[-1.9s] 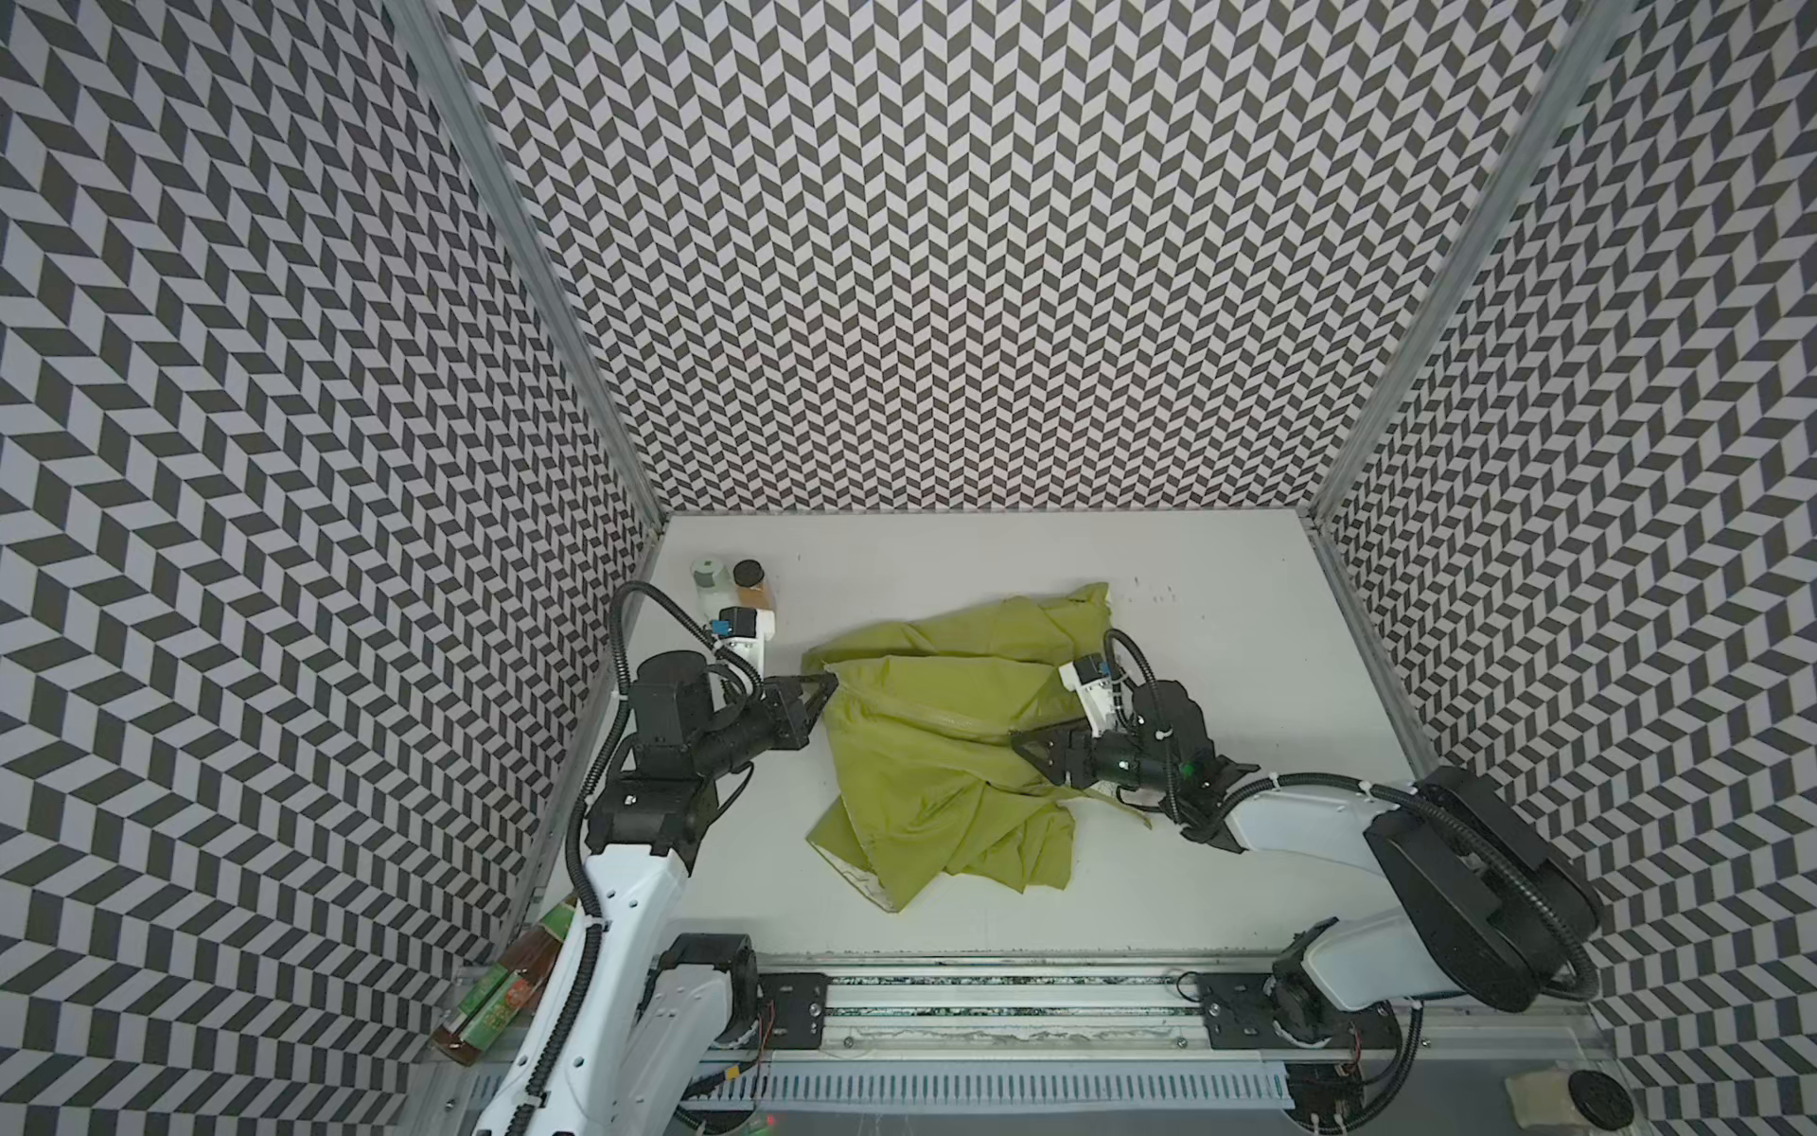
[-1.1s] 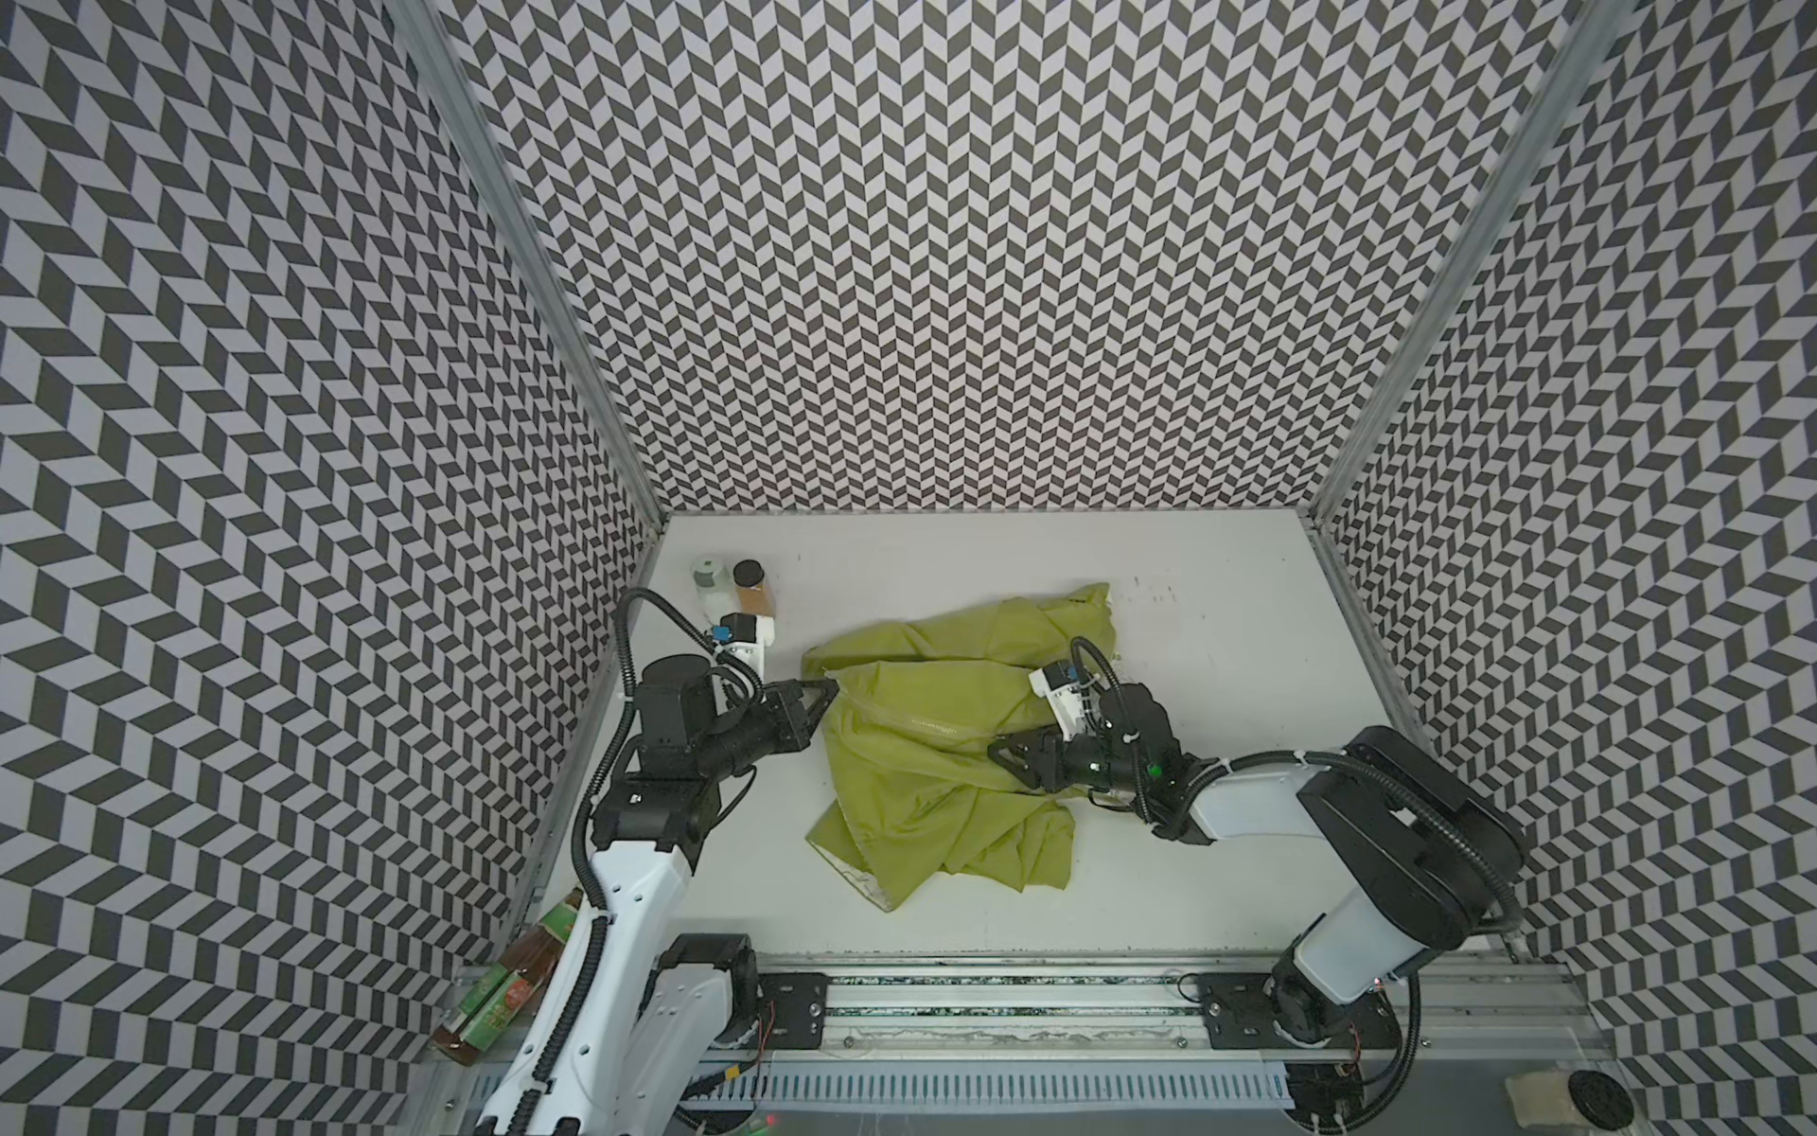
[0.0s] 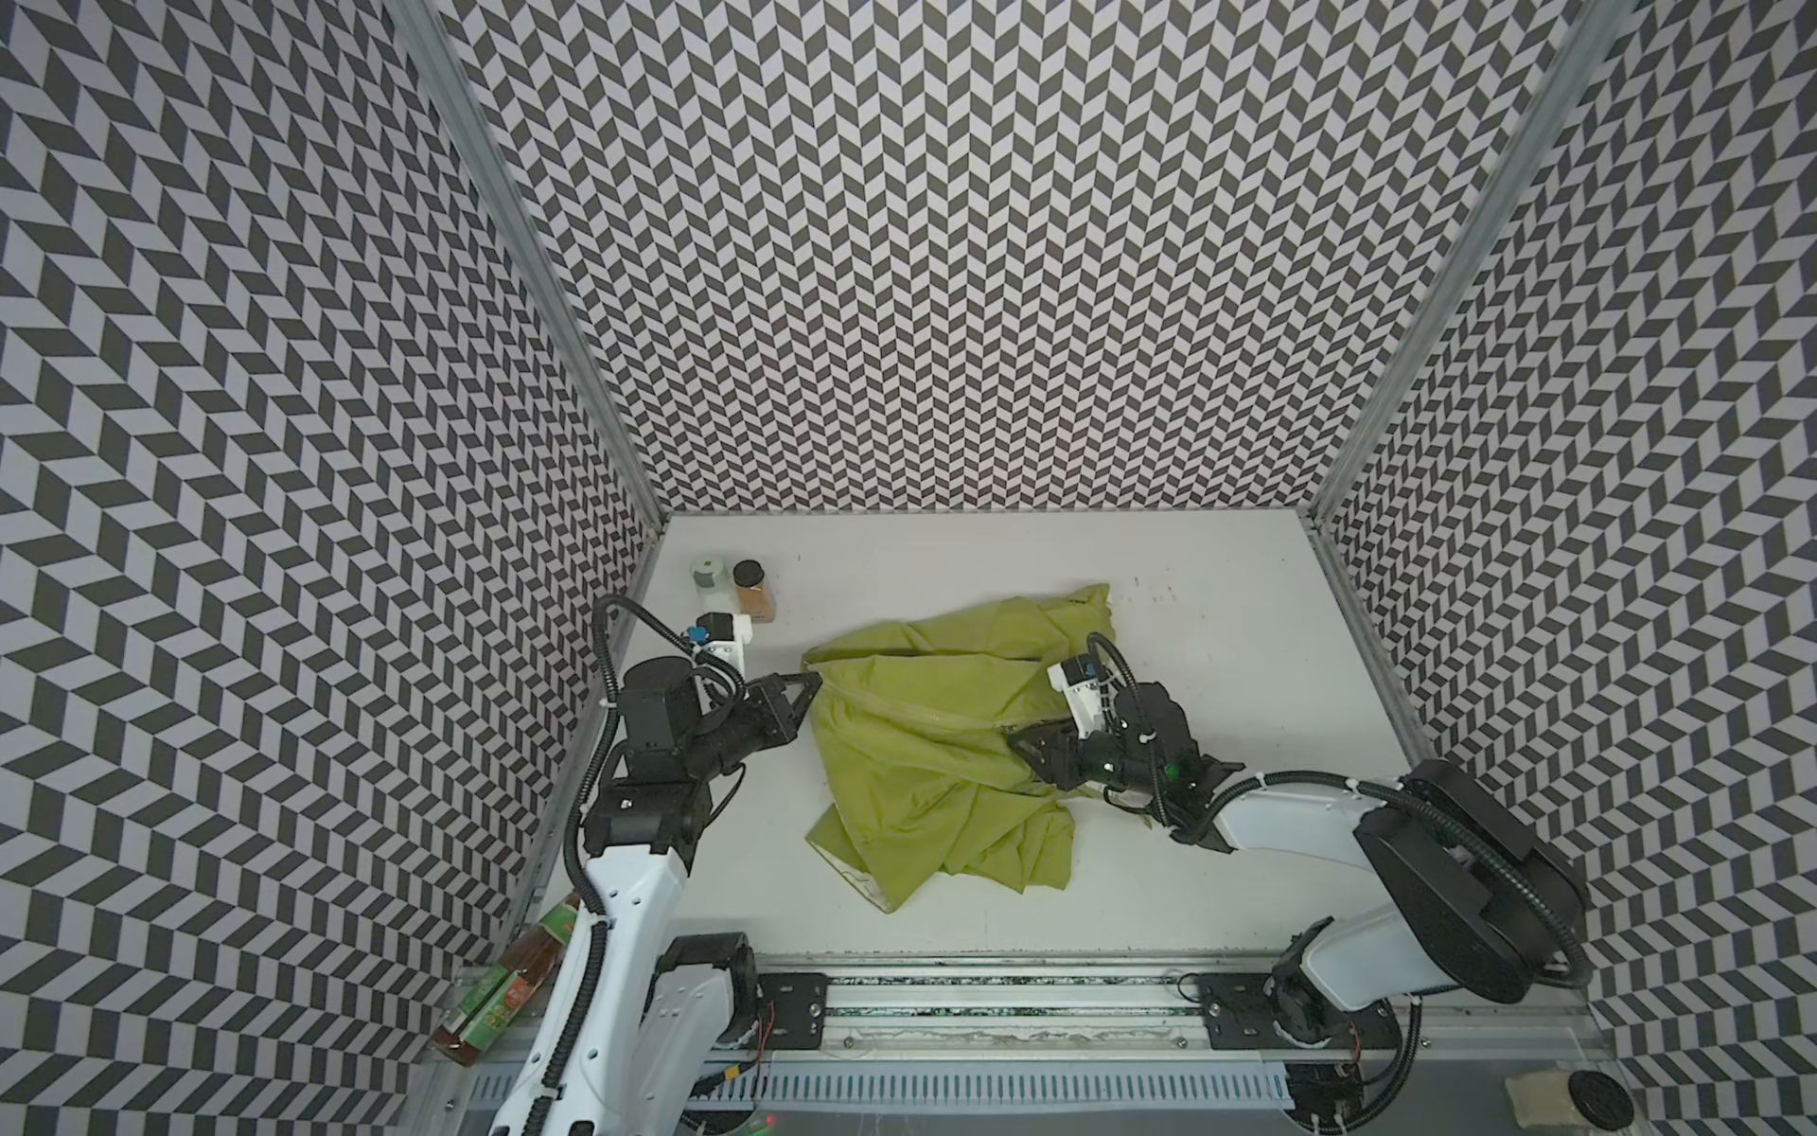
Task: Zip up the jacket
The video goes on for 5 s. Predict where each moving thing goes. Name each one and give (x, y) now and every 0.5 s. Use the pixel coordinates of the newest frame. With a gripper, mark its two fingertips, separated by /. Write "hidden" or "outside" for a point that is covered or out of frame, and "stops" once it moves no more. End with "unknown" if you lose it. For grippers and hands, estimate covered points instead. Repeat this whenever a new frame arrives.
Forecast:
robot's left gripper: (816, 678)/(818, 677) (767, 684)/(828, 666) (888, 712)/(936, 697) (915, 714)/(953, 698) (926, 735)/(972, 724) (908, 796)/(955, 785) (899, 781)/(945, 768) (893, 774)/(942, 759) (920, 711)/(977, 694) (953, 732)/(1006, 722) (994, 711)/(1012, 704)
robot's right gripper: (1009, 739)/(1023, 733) (991, 720)/(1008, 712) (1001, 717)/(1019, 709) (987, 721)/(1005, 713) (982, 736)/(1002, 726) (977, 726)/(994, 718) (975, 707)/(991, 701) (981, 718)/(997, 713) (1008, 723)/(1019, 721) (1013, 753)/(1019, 751) (1018, 761)/(1024, 759)

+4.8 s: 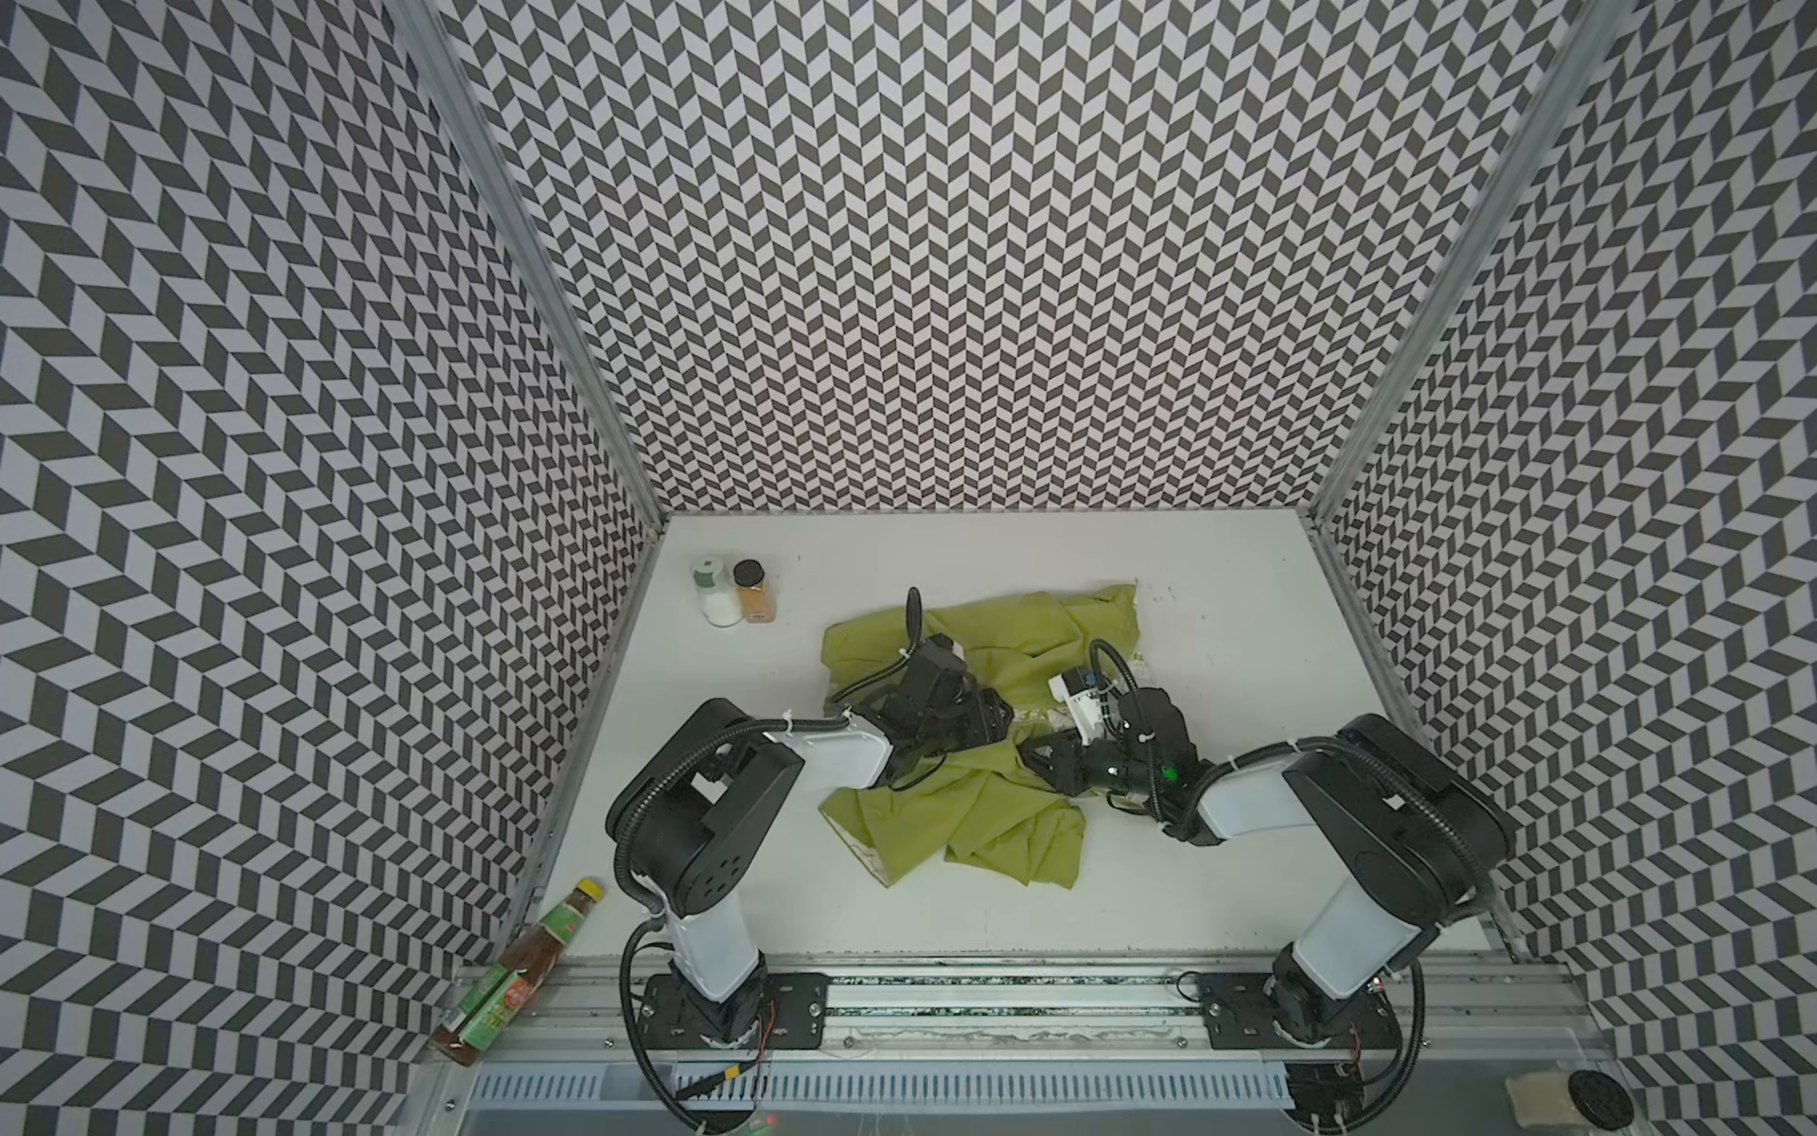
robot's left gripper: (976, 723)/(1014, 714) (1003, 694)/(1013, 689) (1008, 689)/(1017, 684) (971, 704)/(998, 686) (983, 711)/(1013, 696) (983, 685)/(1016, 672) (966, 662)/(1010, 659) (982, 657)/(1028, 656) (953, 691)/(1012, 682) (981, 682)/(1012, 676) (1006, 655)/(1021, 654)
robot's right gripper: (1014, 752)/(1019, 750) (1025, 760)/(1030, 757) (1030, 715)/(1040, 709) (1009, 719)/(1017, 714) (1011, 720)/(1015, 717) (1016, 739)/(1020, 737) (1017, 744)/(1020, 742) (1016, 748)/(1019, 746) (1020, 755)/(1023, 753) (1024, 750)/(1028, 748) (1057, 721)/(1071, 706)

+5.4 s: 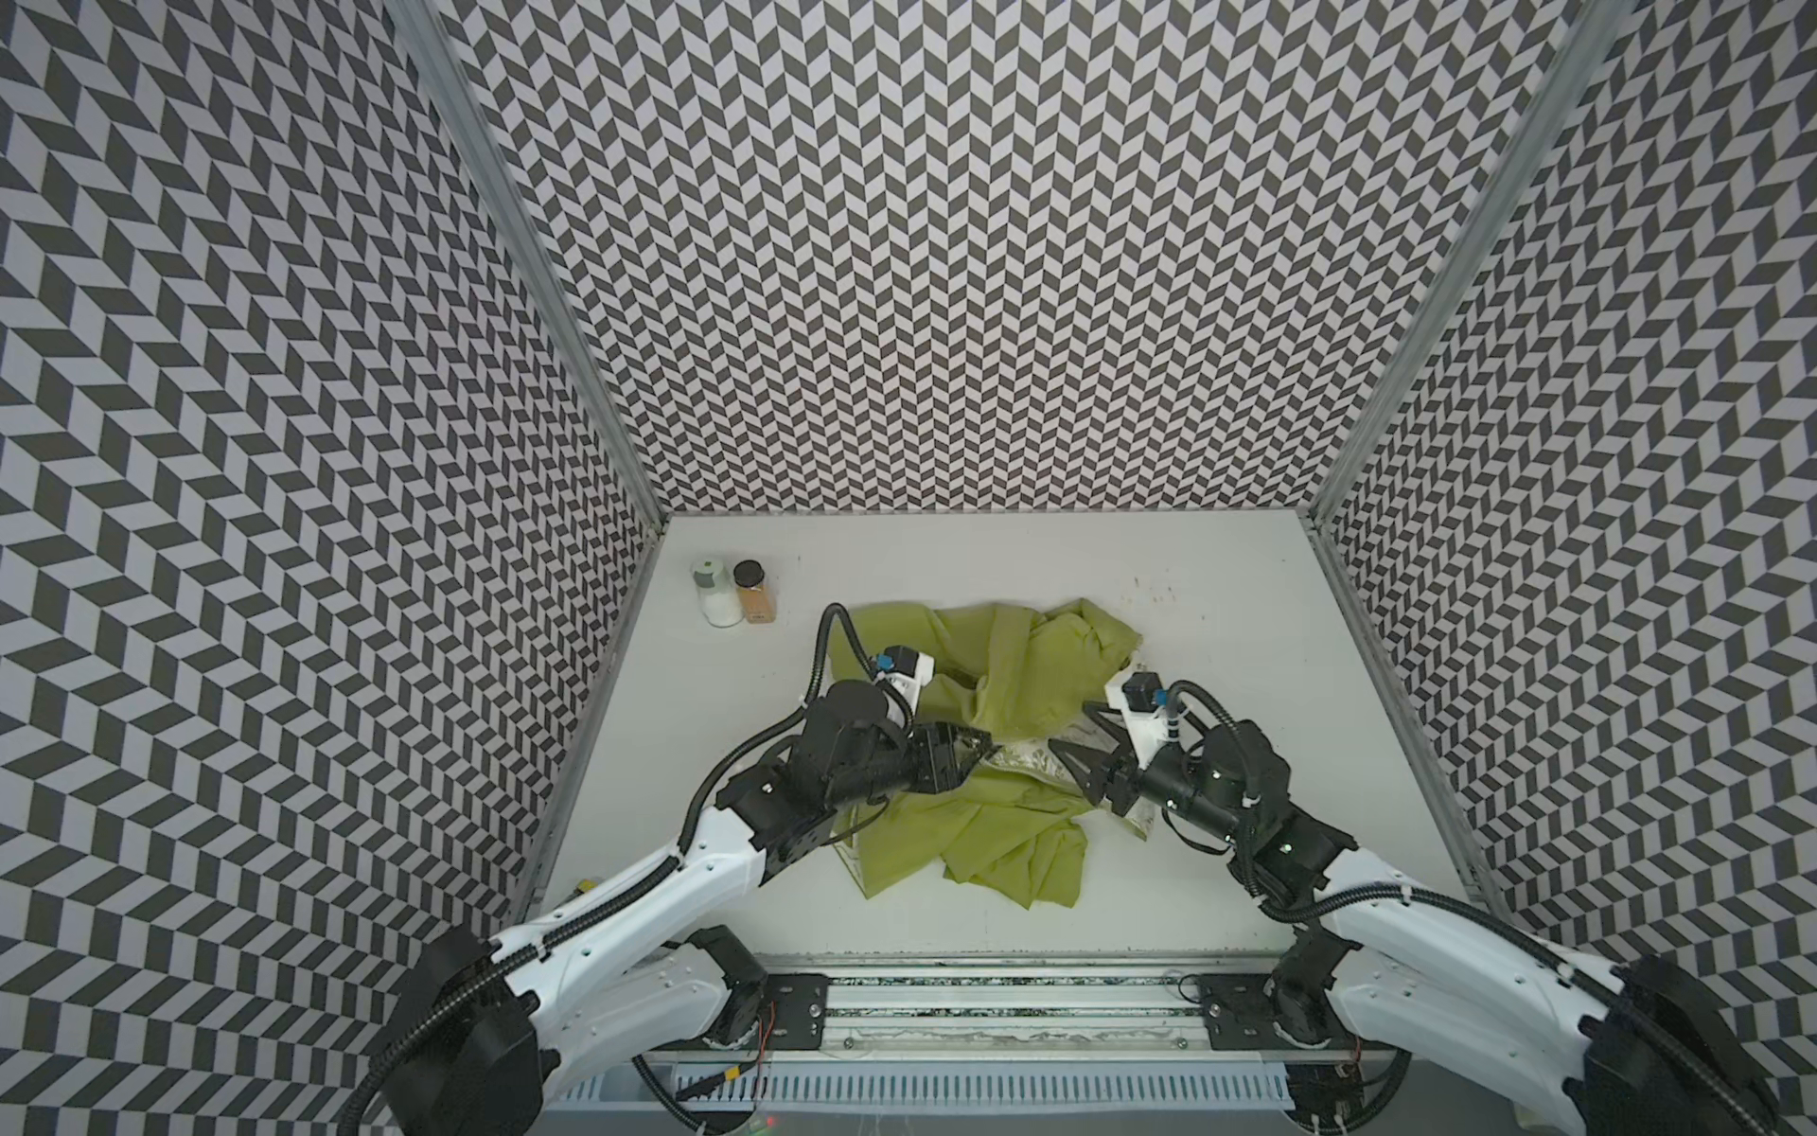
robot's right gripper: (1048, 742)/(1079, 708) (1004, 780)/(1024, 755) (989, 773)/(999, 761) (987, 774)/(996, 764) (970, 773)/(983, 755) (972, 790)/(979, 779) (966, 773)/(985, 751) (958, 780)/(974, 755) (962, 775)/(967, 766) (970, 765)/(972, 763) (1003, 777)/(1004, 775)

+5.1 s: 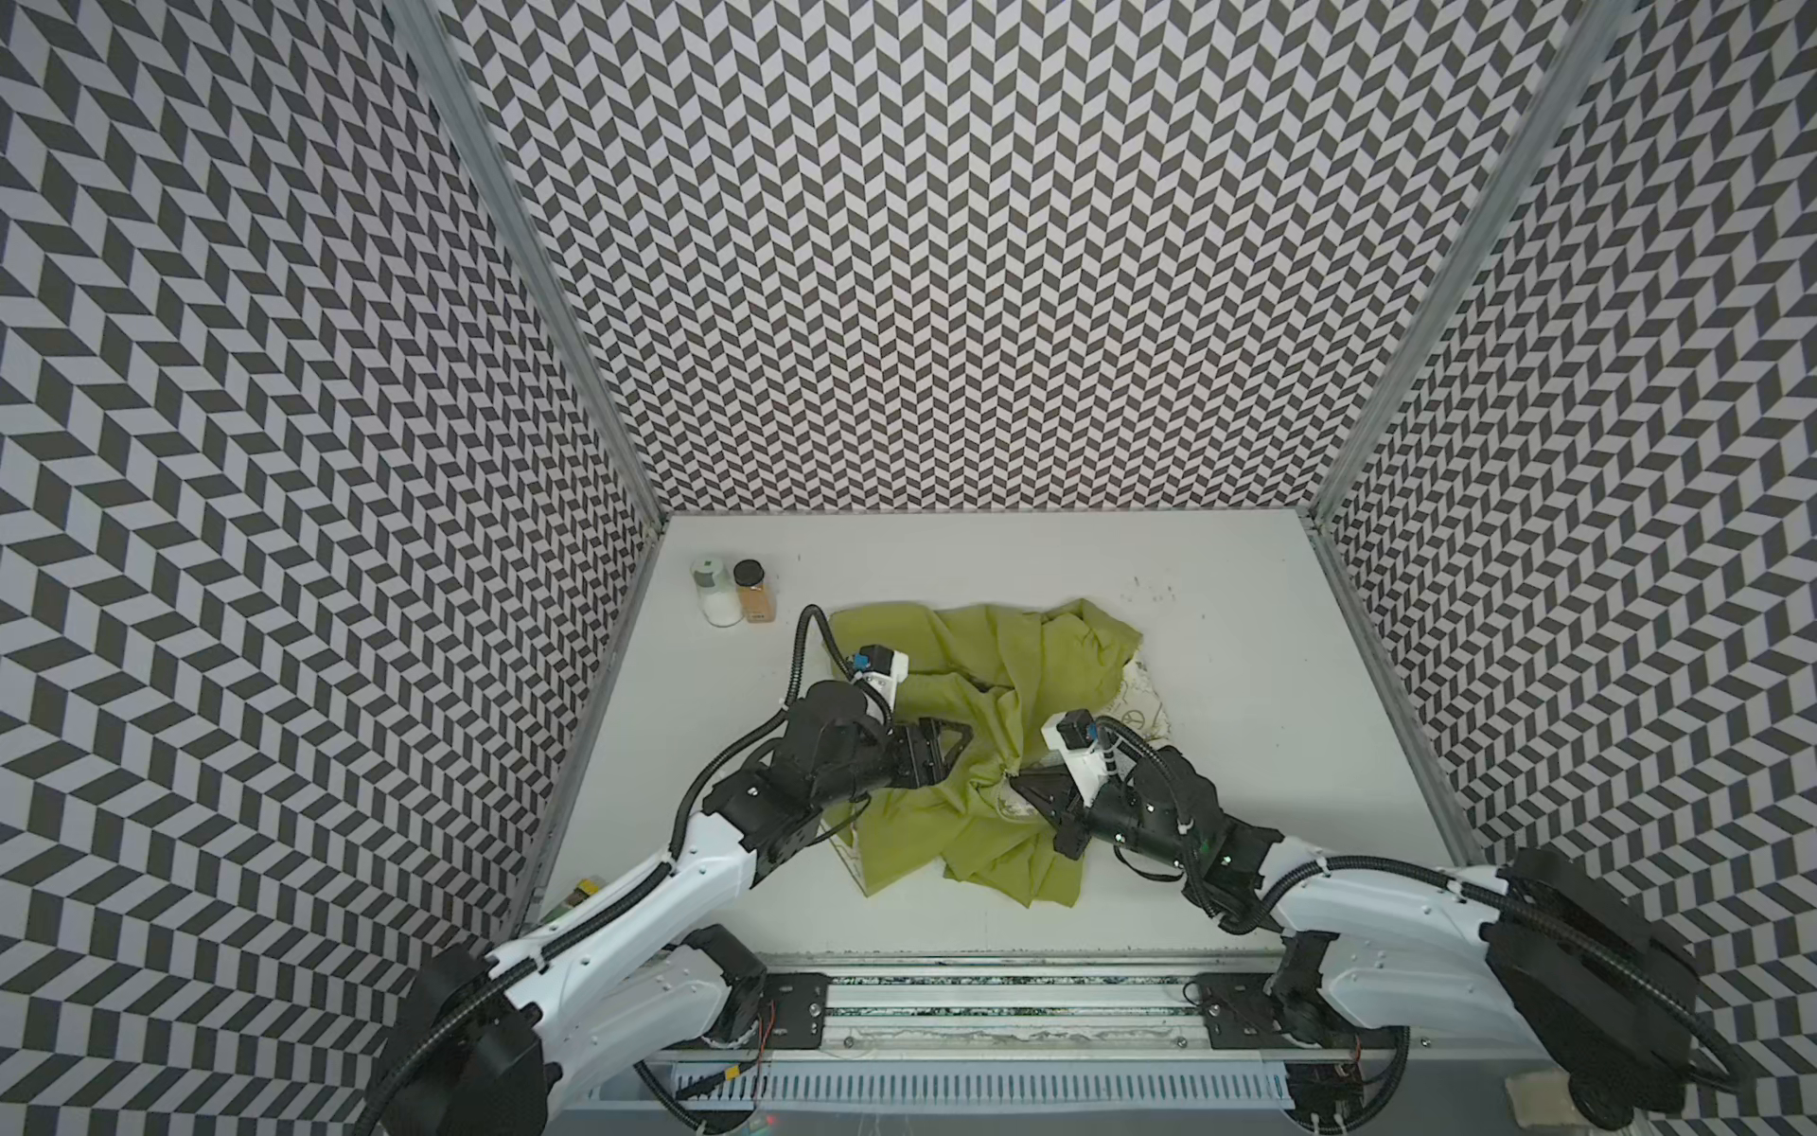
robot's left gripper: (933, 732)/(971, 732) (934, 752)/(968, 754) (948, 750)/(978, 749) (965, 737)/(993, 735) (970, 750)/(994, 747) (971, 755)/(994, 753) (894, 724)/(928, 711) (936, 778)/(973, 751) (940, 693)/(941, 693) (867, 717)/(868, 716) (847, 702)/(848, 702)
robot's right gripper: (1012, 780)/(1013, 778) (1023, 790)/(1029, 785) (1008, 807)/(1018, 797) (990, 787)/(1003, 776) (984, 784)/(1000, 770) (980, 779)/(985, 775) (1001, 778)/(1002, 777) (1013, 801)/(1014, 799) (1023, 801)/(1023, 800) (984, 794)/(985, 793) (980, 817)/(988, 810)

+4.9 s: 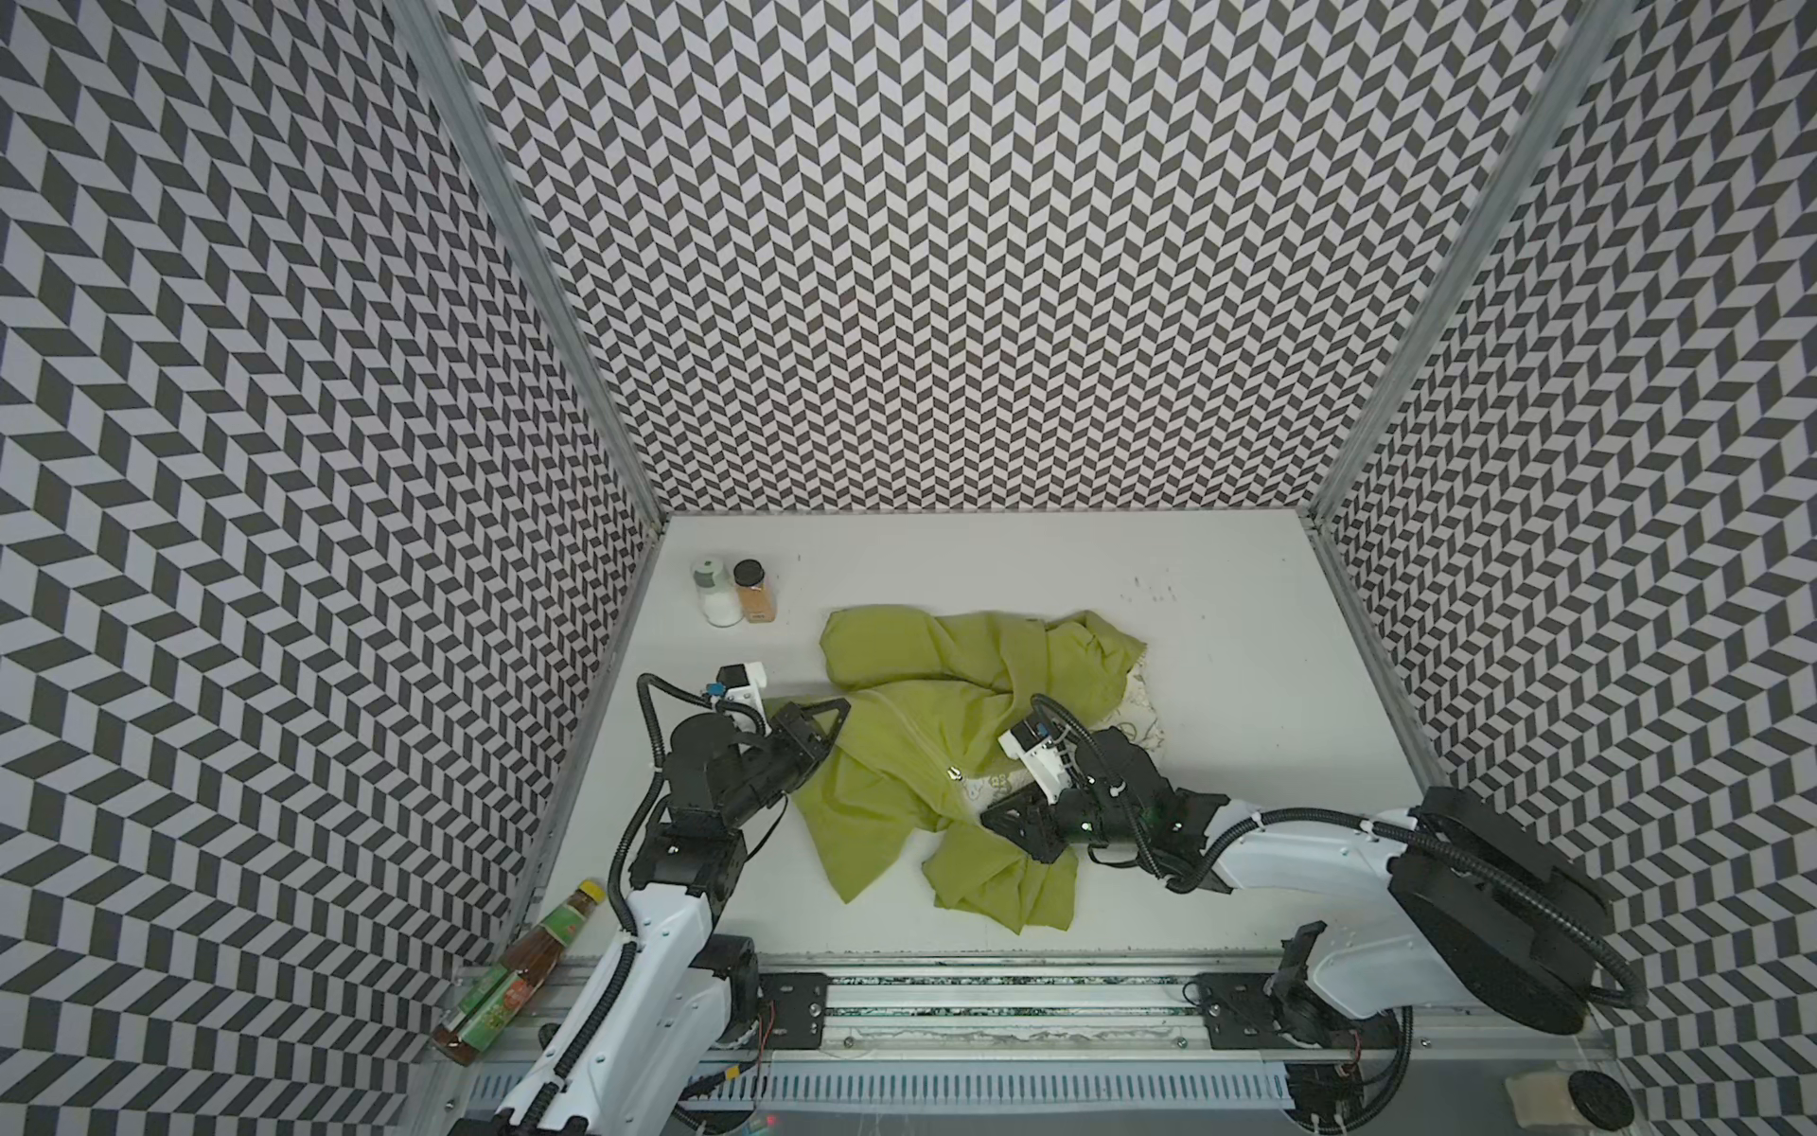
robot's left gripper: (846, 705)/(847, 704) (836, 709)/(852, 693) (904, 761)/(957, 755) (865, 718)/(935, 700) (889, 787)/(950, 773) (892, 751)/(940, 726) (939, 766)/(990, 751) (966, 763)/(1000, 752) (995, 747)/(997, 747) (984, 726)/(986, 725) (983, 737)/(985, 736)
robot's right gripper: (982, 819)/(988, 813) (958, 811)/(968, 799) (986, 811)/(997, 797) (1002, 808)/(1013, 798) (974, 797)/(989, 784) (964, 759)/(979, 746) (991, 821)/(1007, 802) (968, 811)/(983, 791) (967, 795)/(981, 774) (993, 792)/(1005, 775) (972, 775)/(979, 763)

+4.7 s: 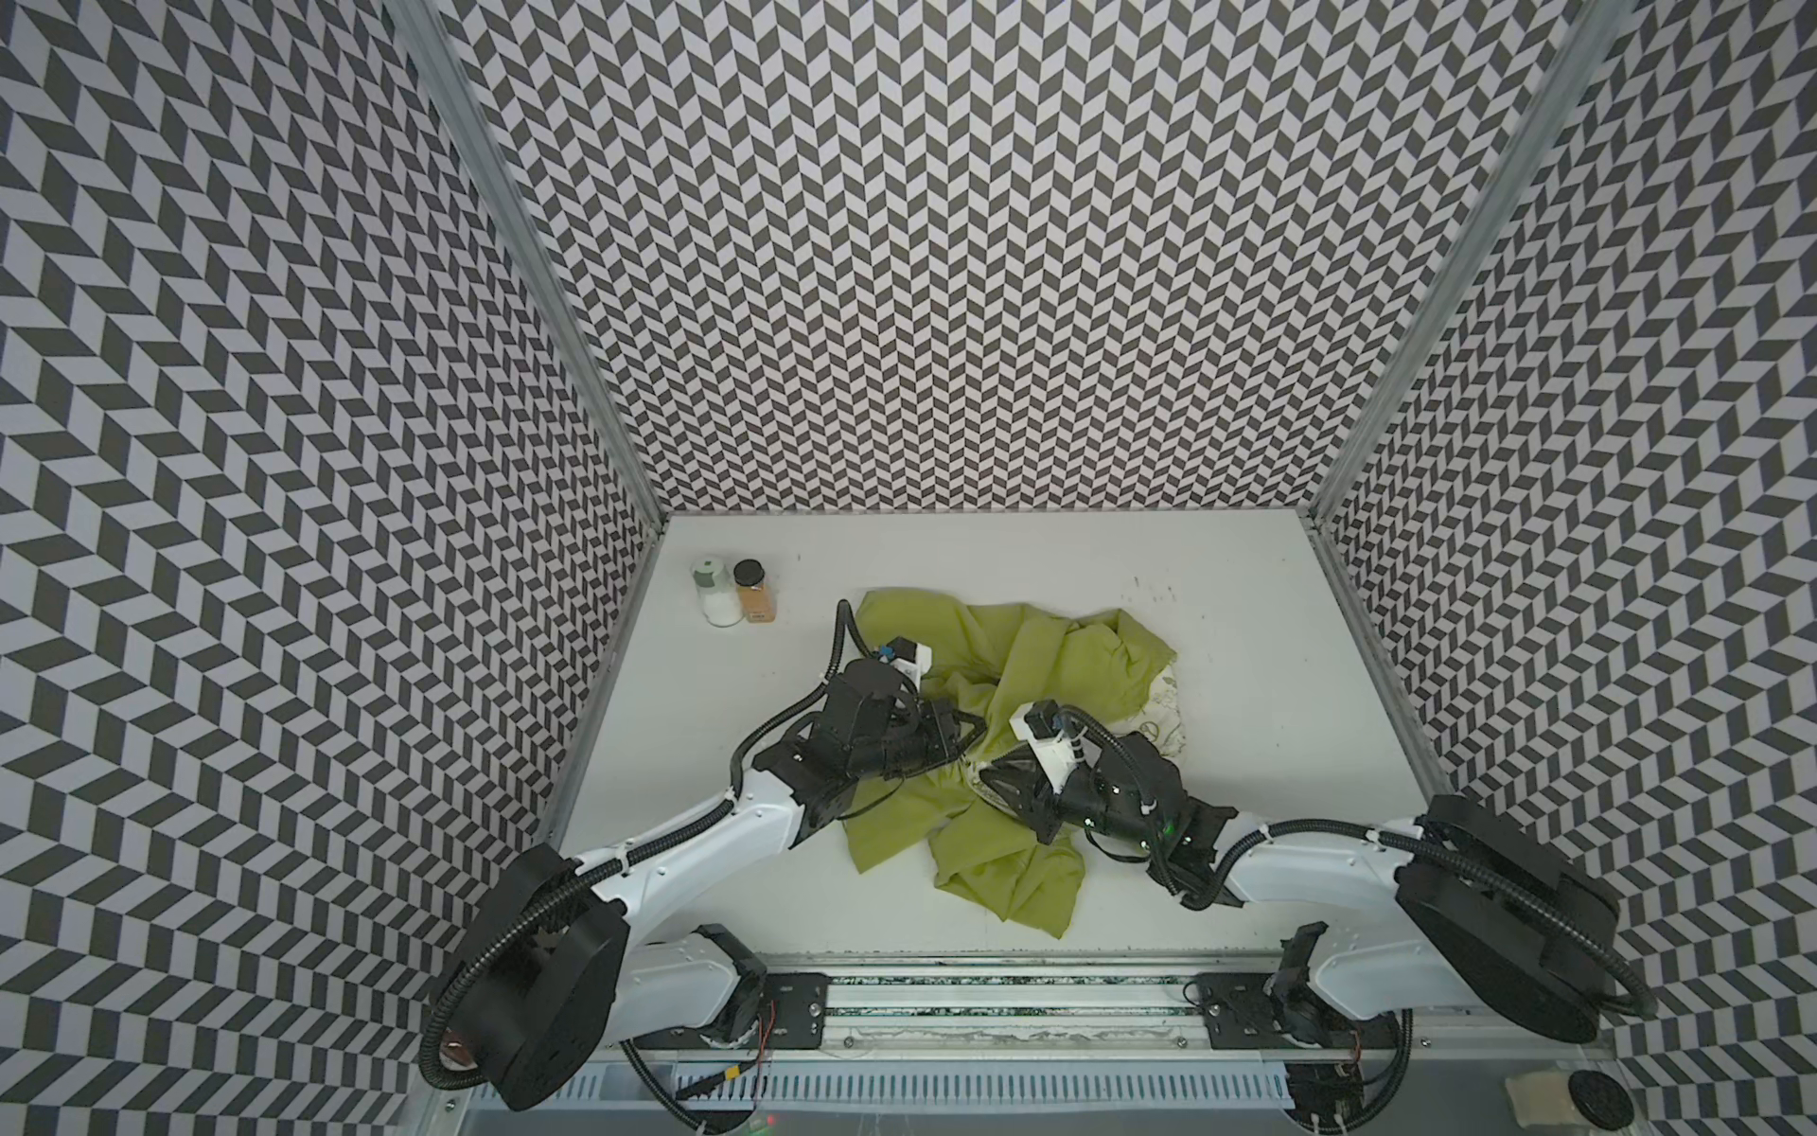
green jacket: (1002, 747) (1002, 747) (1002, 747) (1002, 747) (1000, 748) (994, 750) (952, 751) (932, 746) stops
robot's left gripper: (983, 727)/(985, 726) (988, 738)/(990, 737) (998, 747)/(1000, 746) (998, 746)/(1000, 745) (991, 744)/(993, 743) (957, 715)/(958, 713) (862, 632)/(863, 631) (835, 612)/(850, 599) (681, 622)/(750, 586) (691, 729)/(765, 704) (707, 684)/(777, 676)
robot's right gripper: (979, 775)/(989, 762) (967, 776)/(975, 762) (974, 792)/(983, 770) (974, 790)/(978, 779) (979, 789)/(980, 787) (987, 789)/(988, 788) (1109, 726)/(1110, 726) (1162, 703)/(1175, 704) (1208, 661)/(1283, 671) (1206, 680)/(1281, 688) (1201, 640)/(1275, 646)

